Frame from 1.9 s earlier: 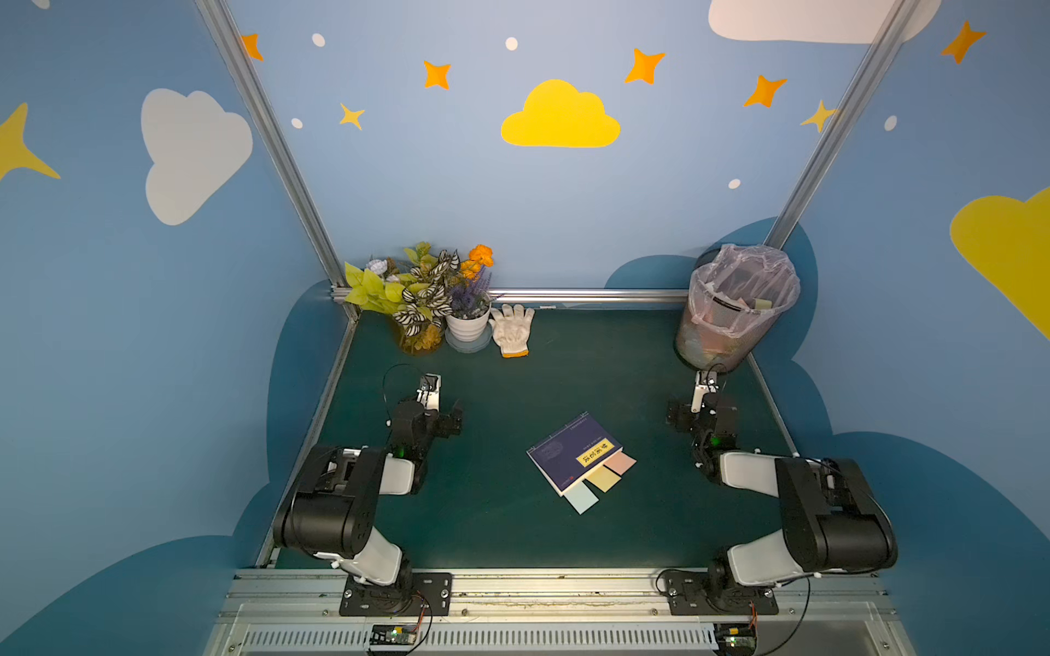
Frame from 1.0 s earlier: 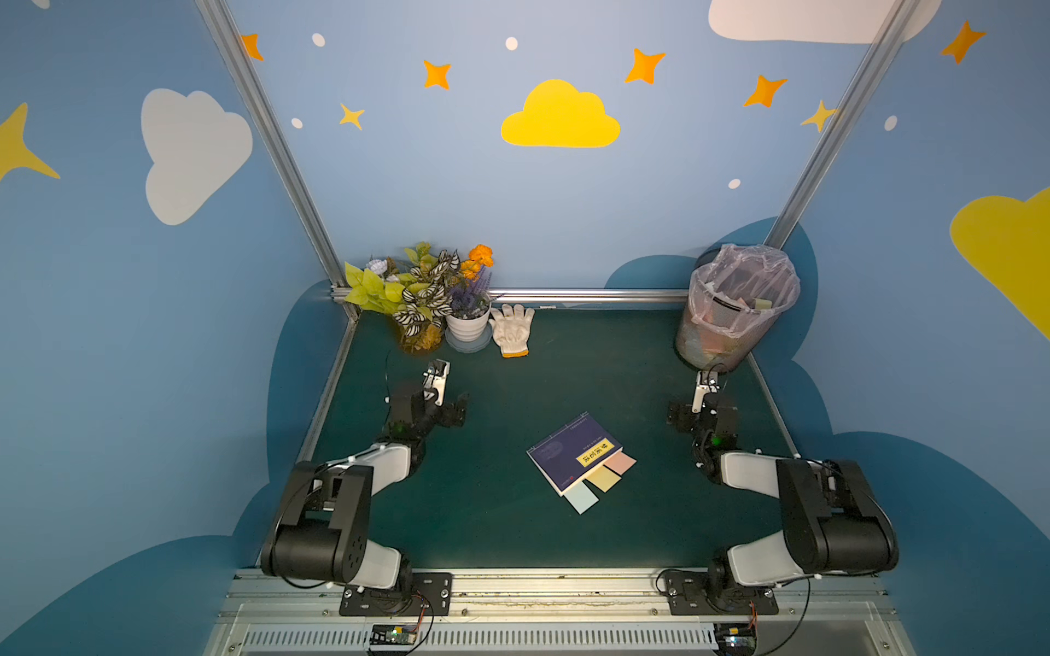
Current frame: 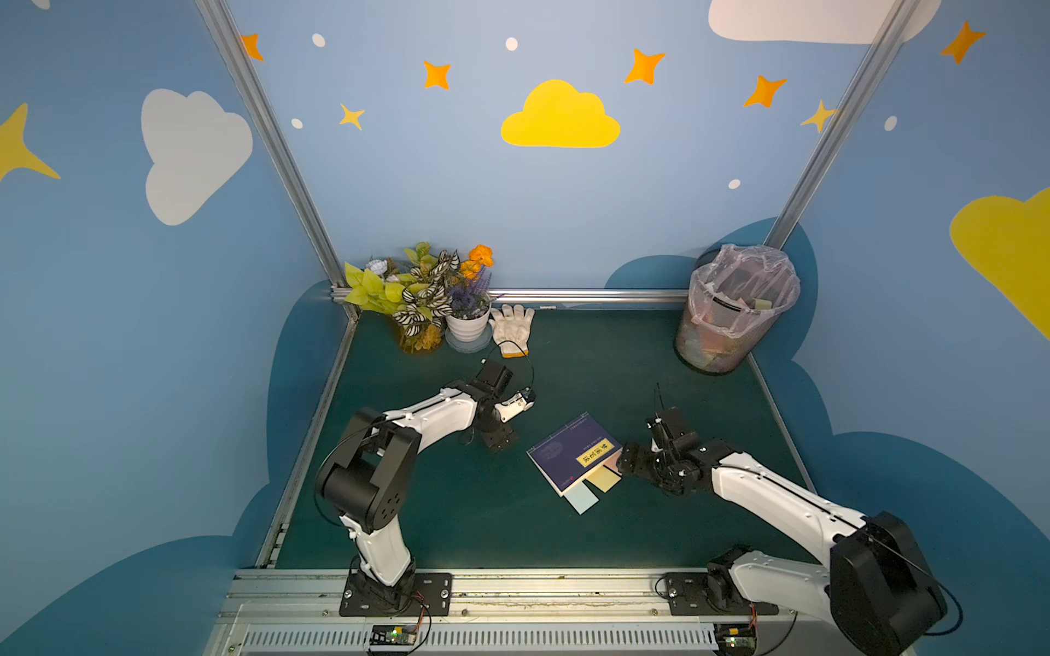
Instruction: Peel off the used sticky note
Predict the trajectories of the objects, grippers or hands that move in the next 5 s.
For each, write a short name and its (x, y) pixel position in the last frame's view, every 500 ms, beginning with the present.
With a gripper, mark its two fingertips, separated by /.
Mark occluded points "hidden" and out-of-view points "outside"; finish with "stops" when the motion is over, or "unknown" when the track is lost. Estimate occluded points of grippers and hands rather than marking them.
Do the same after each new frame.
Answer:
pink sticky note: (619, 462) (619, 462) (616, 453) (613, 443) (612, 440) (612, 440) (612, 440) hidden hidden hidden (616, 443)
yellow sticky note: (602, 477) (602, 477) (607, 470) (612, 463) (614, 461) (614, 461) (614, 461) (614, 461) (614, 461) (617, 463) (622, 464)
light blue sticky note: (581, 497) (581, 497) (595, 494) (609, 491) (614, 490) stops
left gripper: (510, 441)/(497, 451) (533, 444)/(518, 454) (534, 461)/(518, 470) (535, 477)/(518, 485) (538, 470)/(523, 480) (545, 468)/(532, 478) (548, 466)/(535, 475) (548, 466)/(535, 474) (548, 466)/(534, 475) (544, 472)/(529, 483) (557, 485)/(543, 498)
right gripper: (625, 451)/(620, 472) (614, 449)/(610, 467) (612, 435)/(610, 451) (611, 420)/(609, 435) (603, 415)/(610, 431) (594, 420)/(609, 442) (589, 419)/(607, 444) (586, 420)/(604, 446) (588, 424)/(603, 445) (590, 425)/(600, 437) (593, 421)/(600, 430)

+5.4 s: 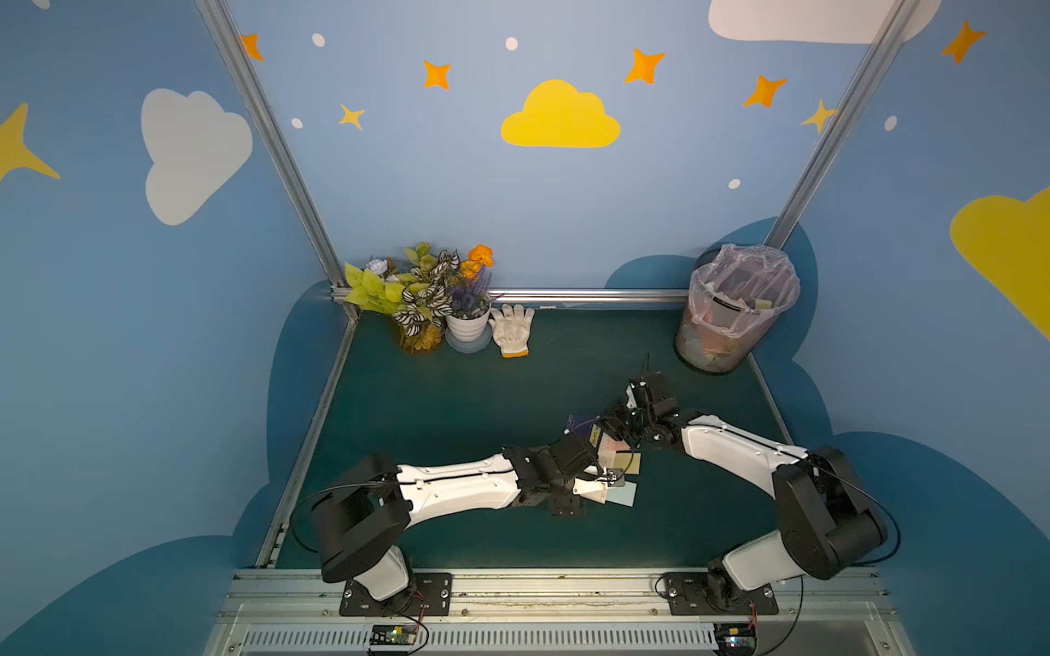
dark blue book: (581, 459) (579, 457) (569, 452) (559, 447) (550, 441) stops
pink sticky note: (617, 443) (617, 443) (614, 444) (605, 438) (595, 437) (589, 440) (603, 434) (673, 377) (751, 294) (746, 285) hidden
yellow sticky note: (625, 462) (624, 463) (608, 465) (596, 459) (587, 458) stops
light blue sticky note: (620, 494) (618, 493) (592, 491) (582, 484) (572, 482) stops
left gripper: (582, 497)/(574, 513) (594, 480)/(589, 493) (575, 466)/(569, 476) (555, 441)/(547, 449) (534, 424)/(529, 430) (519, 417)/(517, 422) stops
right gripper: (597, 418)/(602, 426) (599, 418)/(604, 427) (622, 412)/(631, 431) (627, 433)/(637, 452) (613, 435)/(623, 451) (595, 431)/(603, 441) (607, 429)/(610, 434) (675, 376)/(678, 381) (750, 296)/(754, 303) (737, 273)/(748, 289) (719, 260)/(739, 289)

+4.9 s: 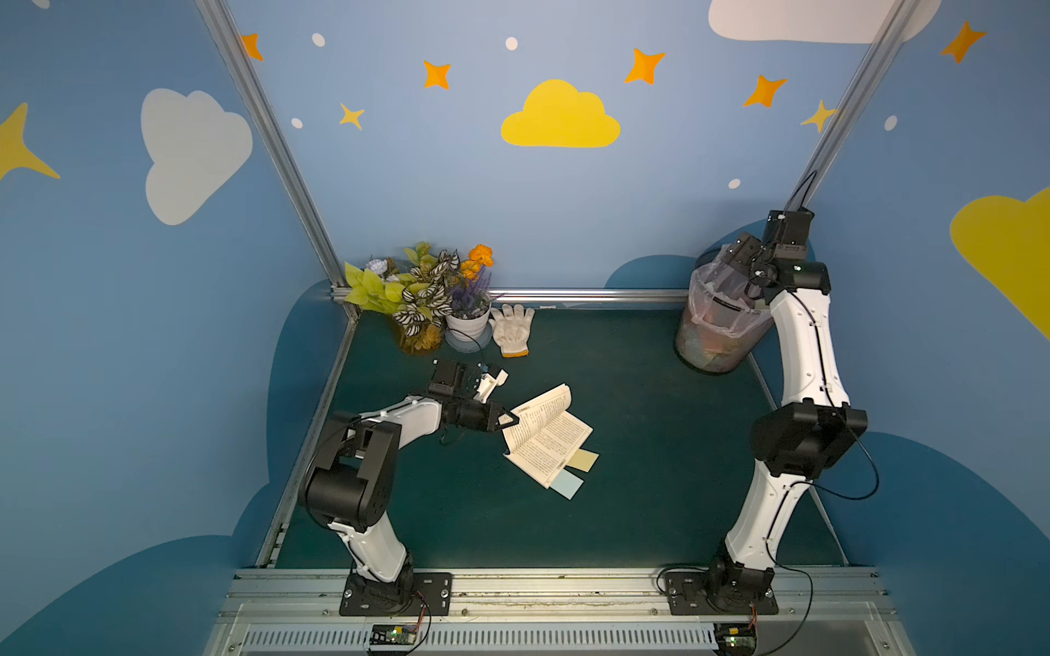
right gripper: (728, 259)/(746, 289) (650, 328)/(672, 352) (566, 413)/(590, 436) (548, 426)/(572, 451) (550, 430)/(571, 457) (553, 434)/(573, 459) (552, 433)/(573, 458) (549, 428)/(570, 455) (547, 423)/(568, 451) (543, 415)/(568, 446) (546, 412)/(568, 441)

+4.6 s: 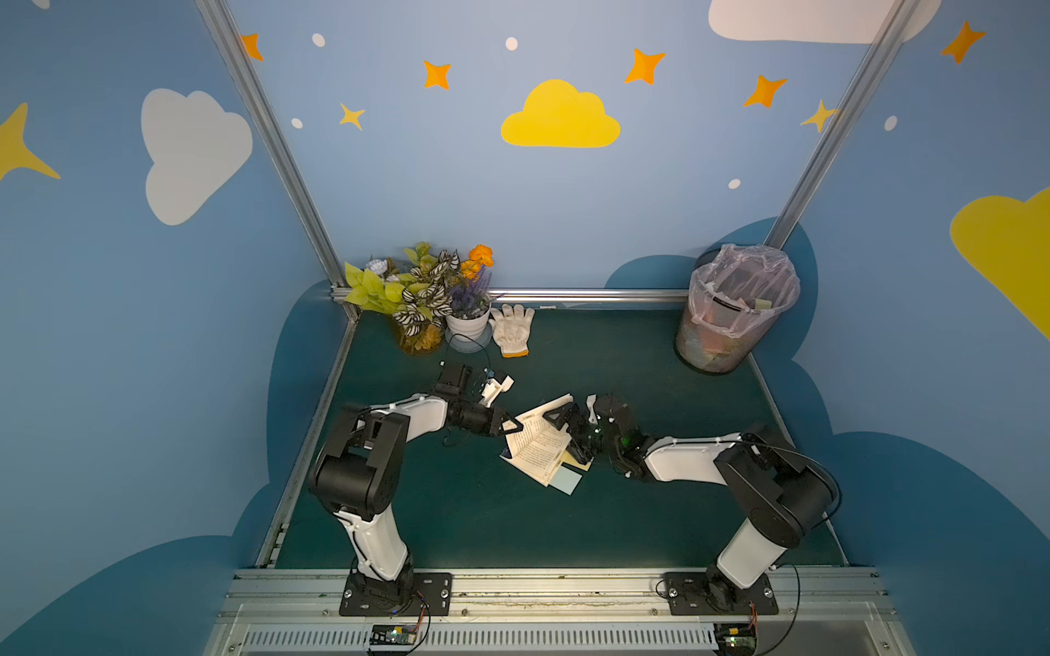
left gripper: (523, 426)/(522, 431) (536, 433)/(533, 438) (547, 438)/(541, 444) (552, 448)/(531, 461) (561, 471)/(544, 484) (563, 470)/(551, 484) (553, 454)/(542, 466) (538, 437)/(532, 444) (526, 424)/(525, 429) stops
right gripper: (543, 415)/(568, 446) (547, 412)/(569, 439) (552, 409)/(569, 432) (562, 414)/(571, 426) (564, 411)/(573, 422) (564, 410)/(573, 420) (566, 409)/(577, 424) (580, 409)/(592, 429) (589, 429)/(602, 445) (582, 434)/(591, 445) (585, 435)/(591, 442)

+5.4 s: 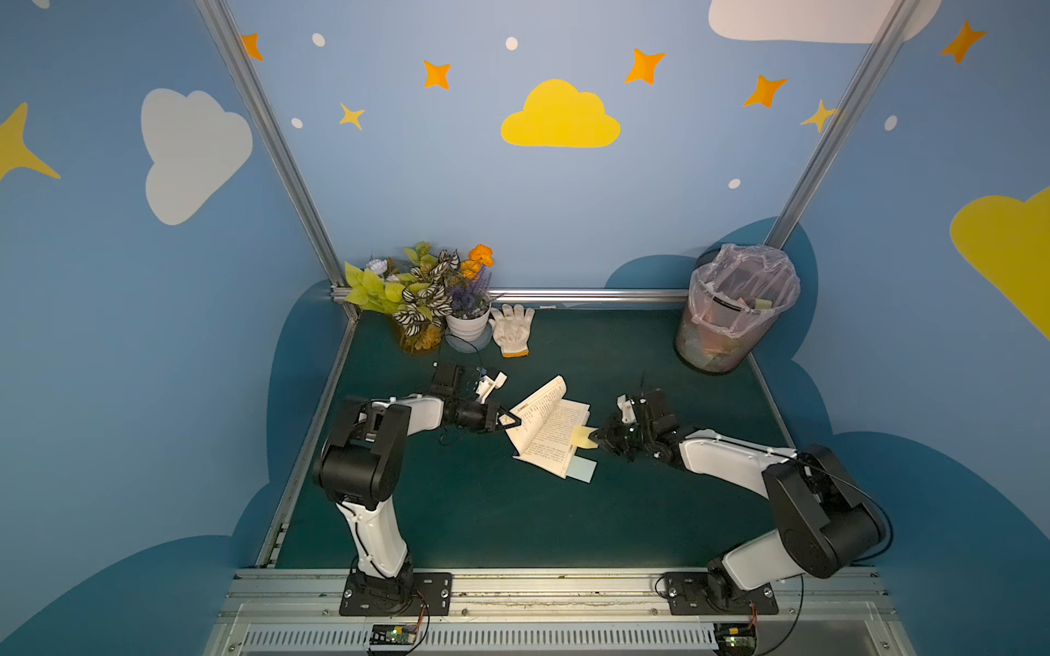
yellow sticky note: (584, 438) (596, 443) (600, 443) (607, 444) (618, 441) (641, 418) (664, 372) hidden hidden hidden hidden
right gripper: (589, 436)/(592, 440) (600, 441)/(604, 446) (604, 442)/(607, 447) (611, 442)/(614, 447) (623, 439)/(626, 444) (644, 415)/(647, 420) (689, 338)/(692, 343) (716, 280)/(722, 289) (706, 267)/(719, 282) (703, 258)/(723, 281) (695, 262)/(715, 283)

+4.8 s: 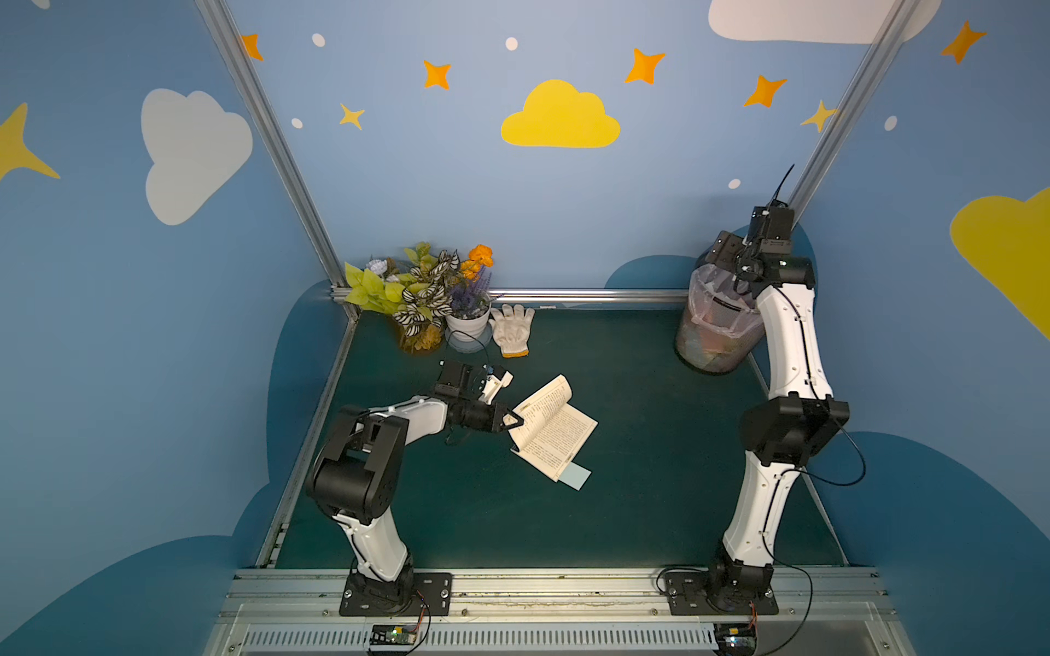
right gripper: (709, 257)/(728, 282) (674, 269)/(694, 284) (705, 251)/(727, 276) (682, 253)/(709, 279) (586, 388)/(612, 411) (548, 432)/(571, 459) (548, 442)/(570, 470) (546, 442)/(569, 470) (544, 440)/(566, 468) (540, 433)/(562, 462) (546, 421)/(569, 456)

